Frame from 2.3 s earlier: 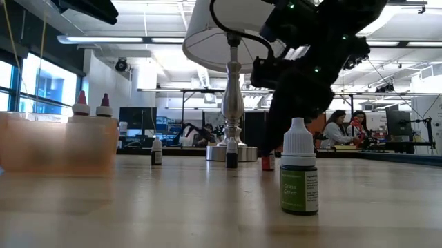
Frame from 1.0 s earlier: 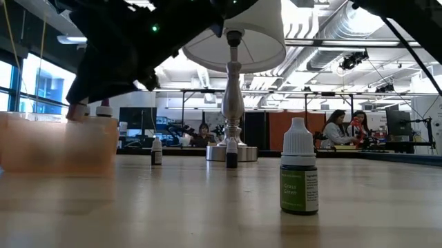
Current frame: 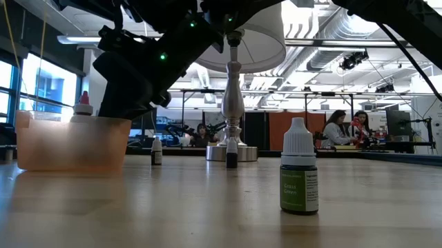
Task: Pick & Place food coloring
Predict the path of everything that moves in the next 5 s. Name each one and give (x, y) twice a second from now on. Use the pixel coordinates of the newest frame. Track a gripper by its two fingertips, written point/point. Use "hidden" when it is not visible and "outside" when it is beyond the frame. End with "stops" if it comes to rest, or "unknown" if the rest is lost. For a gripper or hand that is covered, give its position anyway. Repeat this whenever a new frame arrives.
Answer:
small dark-label dropper bottle: (231, 154) (231, 154) (231, 154) (231, 154) (231, 154) (231, 154) (231, 153) (230, 153) (230, 153) (211, 138) (163, 100)
translucent orange plastic container: (73, 142) (76, 143) (82, 143) stops
robot's left gripper: (119, 18)/(120, 13) (113, 23)/(113, 17) (107, 27)/(107, 22) (97, 37)/(98, 32) stops
robot's right gripper: (100, 131)/(104, 130) (99, 130)/(103, 129) (102, 131)/(107, 130) (100, 112)/(109, 111) (215, 64)/(216, 69) (232, 131)/(231, 131) (230, 143)/(229, 142) (223, 136)/(223, 136) (228, 153)/(228, 153) (224, 151)/(224, 152) (159, 114)/(161, 115)

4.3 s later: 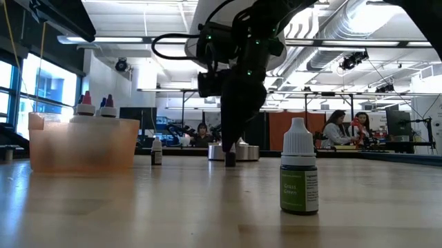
small dark-label dropper bottle: (230, 153) (182, 115) (142, 88) (129, 107) (119, 121) hidden hidden hidden hidden hidden hidden
robot's left gripper: (94, 39)/(95, 35) (95, 39)/(96, 34) (95, 39)/(96, 35) (95, 31)/(96, 26) (94, 32)/(95, 28) (95, 32)/(95, 28) (95, 31)/(96, 27) (98, 28)/(99, 24) stops
robot's right gripper: (224, 152)/(224, 152) (196, 140)/(196, 141) (131, 64)/(134, 66) (112, 79)/(115, 81) (113, 116)/(116, 117) (112, 117)/(120, 119) (151, 80)/(154, 86) (164, 128)/(169, 127) (155, 135)/(160, 134) (149, 146)/(155, 144) (151, 152)/(156, 151)

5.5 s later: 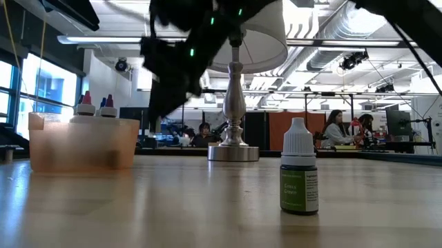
small black-and-white dropper bottle: (155, 120) (109, 78) (90, 102) hidden hidden hidden hidden hidden hidden hidden hidden
robot's left gripper: (98, 28)/(99, 23) (100, 29)/(101, 25) (103, 28)/(104, 25) (102, 28)/(103, 25) (102, 28)/(103, 25) (103, 27)/(104, 24) outside (246, 62)/(243, 50) (320, 84)/(310, 64) (315, 112)/(309, 100) (303, 146)/(297, 140)
robot's right gripper: (149, 123)/(152, 122) (102, 66)/(106, 68) (75, 94)/(81, 95) (84, 124)/(90, 124) (82, 111)/(90, 112) (212, 13)/(209, 25) (331, 38)/(326, 44) (348, 62)/(343, 66) (332, 32)/(328, 37) stops

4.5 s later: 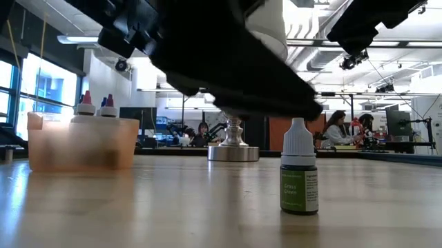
small green-label dropper bottle: (299, 169) (299, 167) (300, 164) (296, 152) (253, 112) (189, 118) (126, 125) (75, 131) hidden hidden hidden
robot's left gripper: (315, 112)/(309, 100) (303, 146)/(297, 140) (307, 144)/(305, 140) (308, 144)/(308, 142) (242, 92)/(241, 90) (132, 50)/(131, 48) (99, 105)/(98, 104) (95, 127)/(94, 127) (97, 130)/(95, 129) (124, 72)/(122, 64) (172, 18)/(169, 4)
robot's right gripper: (332, 32)/(328, 37) (332, 32)/(328, 37) (332, 31)/(328, 36) (332, 31)/(328, 36) (332, 31)/(328, 36) (332, 31)/(328, 36) (331, 31)/(327, 36) (331, 31)/(326, 36) (330, 30)/(326, 35) (330, 29)/(326, 34) (327, 25)/(323, 30)

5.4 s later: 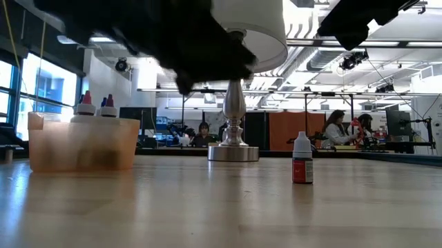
small red-label dropper bottle: (303, 159) (303, 159) (301, 159) (380, 164) (438, 167) (433, 165) (429, 163) (429, 162) (430, 162) (427, 162) (415, 161)
robot's left gripper: (250, 69)/(253, 56) (320, 120)/(330, 115) (304, 146)/(314, 143) (297, 154)/(298, 154) (305, 140)/(305, 140) (296, 141)/(296, 141) (299, 143)/(299, 143) (300, 144)/(300, 144) (296, 148)/(296, 148) (294, 150)/(294, 150) (284, 127)/(284, 127)
robot's right gripper: (321, 27)/(318, 31) (322, 27)/(318, 31) (322, 27)/(318, 31) (321, 27)/(318, 31) (322, 27)/(319, 31) (384, 110)/(382, 111) (404, 138)/(403, 135) (420, 153)/(423, 147) (431, 160)/(437, 154) (432, 164)/(438, 159) (420, 165)/(421, 164)

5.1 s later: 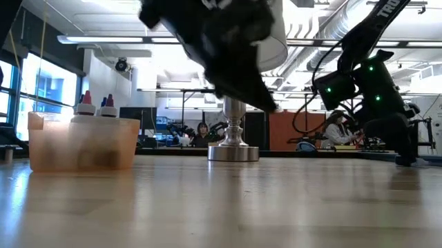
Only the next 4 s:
small red-label dropper bottle: (412, 161) (410, 161) (399, 154) (324, 108) (190, 47) hidden hidden hidden hidden
robot's left gripper: (276, 109)/(276, 109) (264, 70)/(264, 70) (224, 51)/(224, 51) outside outside outside outside outside outside
robot's right gripper: (412, 163)/(413, 161) (411, 172)/(413, 169) (402, 166)/(403, 165) (333, 120)/(335, 122) (142, 56)/(146, 60) (51, 105)/(60, 106) (48, 125)/(60, 125) (74, 62)/(85, 68) outside

